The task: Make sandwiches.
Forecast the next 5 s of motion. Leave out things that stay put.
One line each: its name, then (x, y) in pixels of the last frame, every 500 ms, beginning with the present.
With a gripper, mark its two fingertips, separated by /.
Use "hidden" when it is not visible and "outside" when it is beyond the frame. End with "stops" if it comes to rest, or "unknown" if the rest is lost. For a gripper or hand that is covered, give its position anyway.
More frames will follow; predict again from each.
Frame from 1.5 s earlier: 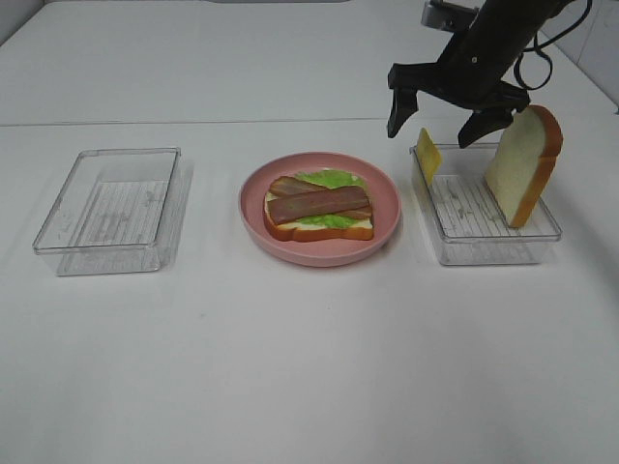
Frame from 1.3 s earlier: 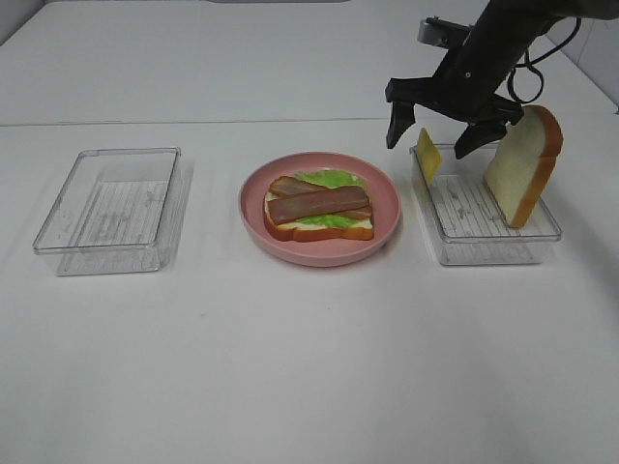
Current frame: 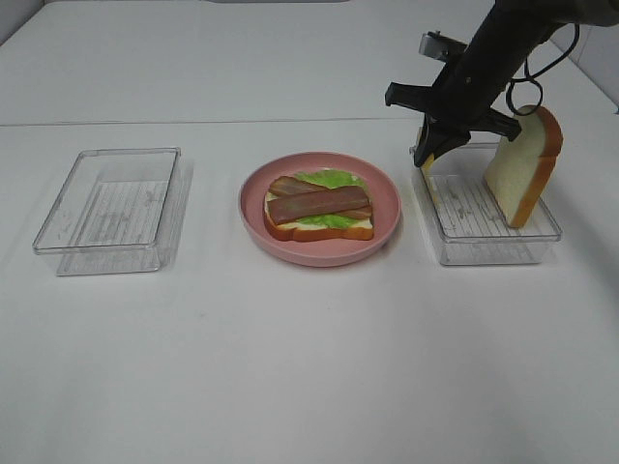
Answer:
yellow cheese slice: (427, 157) (370, 134) (314, 111) (305, 136) (302, 169) (319, 189) (325, 202) stops
black robot gripper: (418, 165)/(428, 161) (365, 137)/(379, 137) (313, 109)/(330, 113) (304, 133)/(321, 137) (303, 165)/(319, 168) (300, 173)/(348, 183) (332, 126)/(397, 139) (433, 87)/(511, 97) (505, 85)/(588, 91) (497, 129)/(573, 135) (502, 156)/(557, 156)

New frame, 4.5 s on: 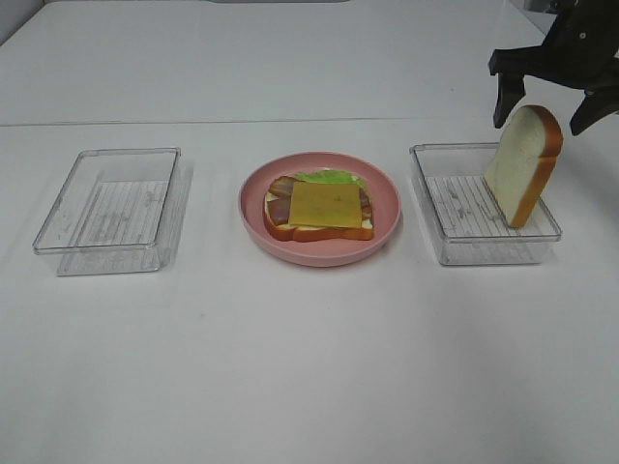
white bread slice: (523, 165) (523, 164) (521, 132) (487, 42) (355, 103) (311, 151) (310, 170) (315, 178) (320, 186) stops
black robot gripper: (497, 127)/(574, 133) (500, 157)/(557, 157) (522, 128)/(553, 122) (497, 22)/(531, 25) (360, 98)/(392, 110) (313, 146)/(344, 159) (347, 138)/(390, 148) (405, 106)/(468, 113) (463, 74)/(546, 78) outside outside

